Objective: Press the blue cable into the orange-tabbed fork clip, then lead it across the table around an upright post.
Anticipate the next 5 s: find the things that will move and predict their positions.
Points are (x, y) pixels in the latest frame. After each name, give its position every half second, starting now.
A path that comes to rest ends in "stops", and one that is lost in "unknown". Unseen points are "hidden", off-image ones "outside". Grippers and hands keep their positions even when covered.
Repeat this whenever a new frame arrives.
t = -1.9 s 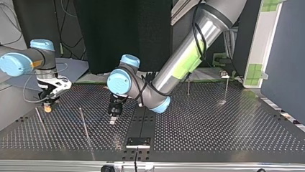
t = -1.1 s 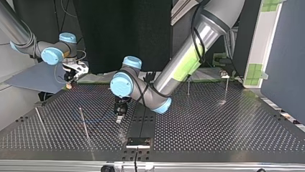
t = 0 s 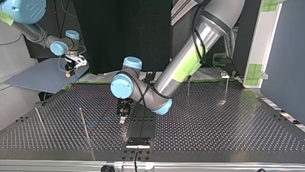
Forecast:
blue cable: (129, 111) (129, 111) (128, 109) (128, 107) (130, 105) (132, 104) (131, 103) (130, 102) stops
robot's left gripper: (122, 119) (123, 119) (124, 116) (123, 112) (128, 107) (132, 105) (127, 103) (118, 101) (94, 94) (96, 93) (87, 105)
robot's right gripper: (70, 74) (75, 70) (80, 64) (80, 64) (80, 64) stops

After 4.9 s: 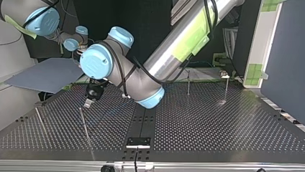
robot's left gripper: (90, 102) (81, 108) (86, 102) (90, 101) (98, 102) (99, 102) (101, 103) stops

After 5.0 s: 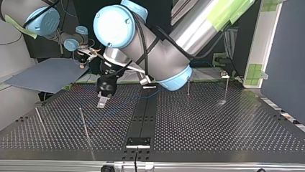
robot's left gripper: (101, 102) (103, 100) (110, 93) (116, 85) (125, 78) (135, 70) (144, 61) (155, 54) (162, 48) (168, 37) (169, 36)

